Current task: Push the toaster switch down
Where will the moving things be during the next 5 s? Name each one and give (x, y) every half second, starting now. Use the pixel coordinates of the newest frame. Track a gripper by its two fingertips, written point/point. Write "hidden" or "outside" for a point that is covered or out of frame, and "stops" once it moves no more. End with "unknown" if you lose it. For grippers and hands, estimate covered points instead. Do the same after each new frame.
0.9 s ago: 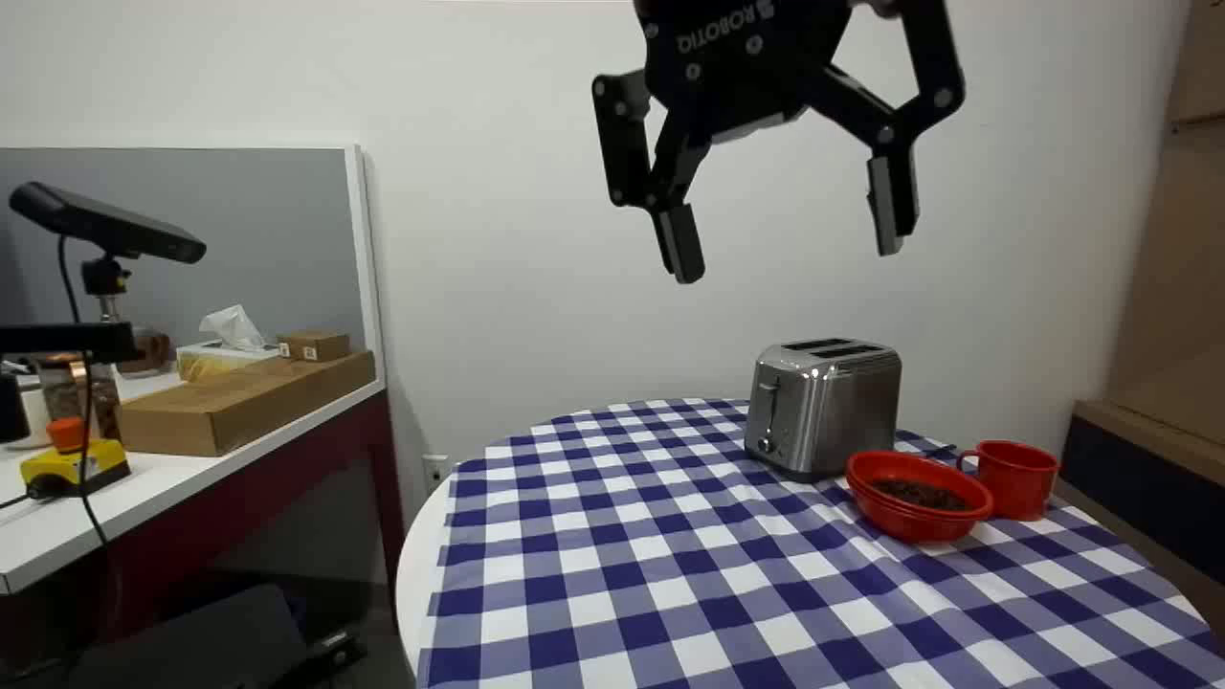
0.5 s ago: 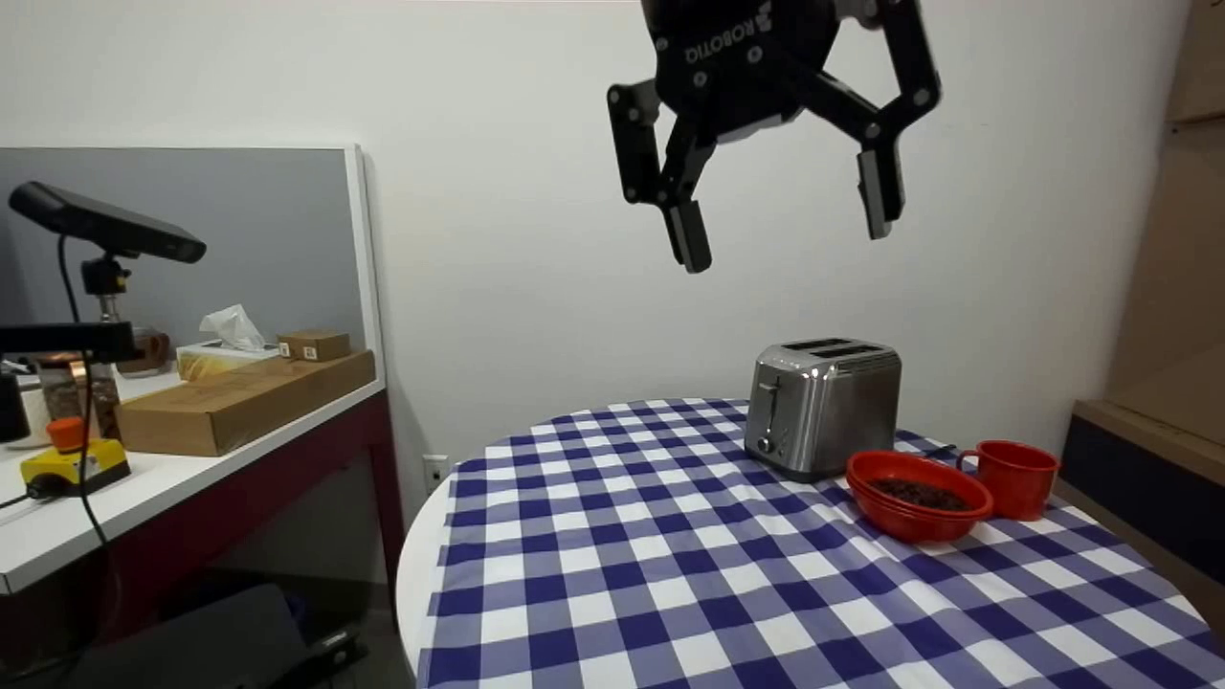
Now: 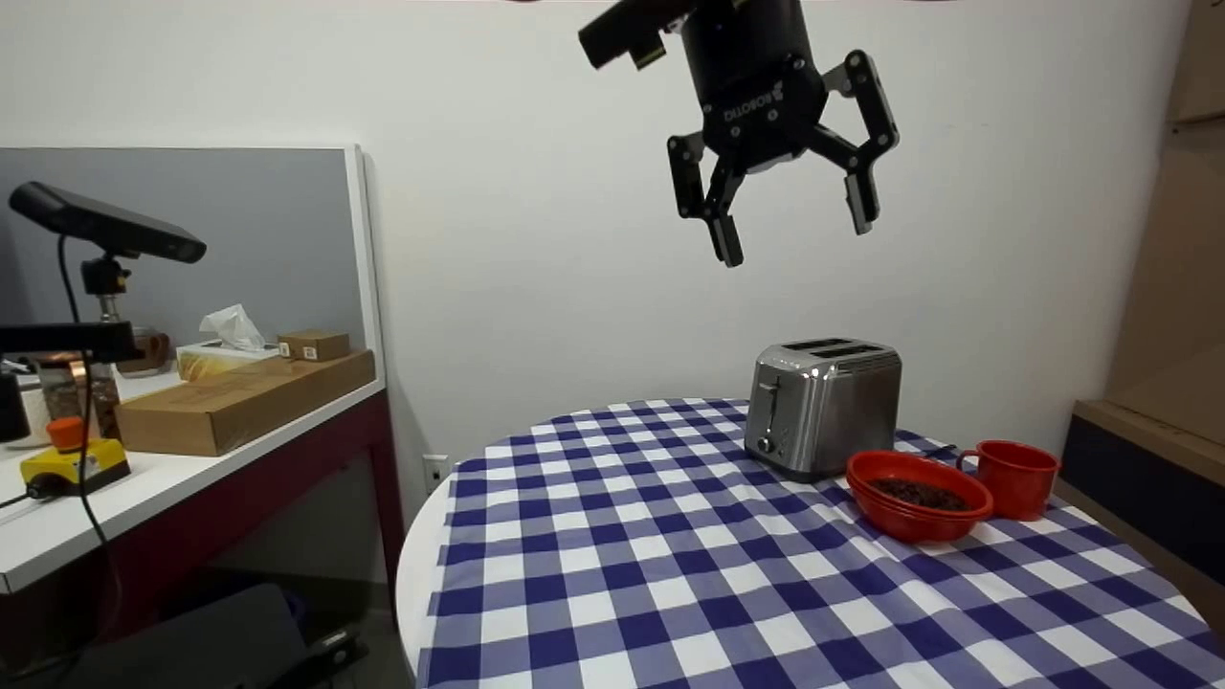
black toaster lever: (768, 387) (768, 387) (768, 387) (768, 387) (768, 387) (768, 387) (768, 395) (769, 406) (773, 416) (776, 427) (779, 429)
gripper: (862, 234)/(744, 267) (852, 268)/(761, 289) (818, 293)/(762, 303) (779, 323)/(769, 324) (773, 355)/(773, 355) (775, 363)/(774, 363) (773, 376)/(772, 376) (769, 400)/(769, 400) (767, 422)/(767, 422) (776, 424)/(766, 423) (820, 417)/(775, 410)

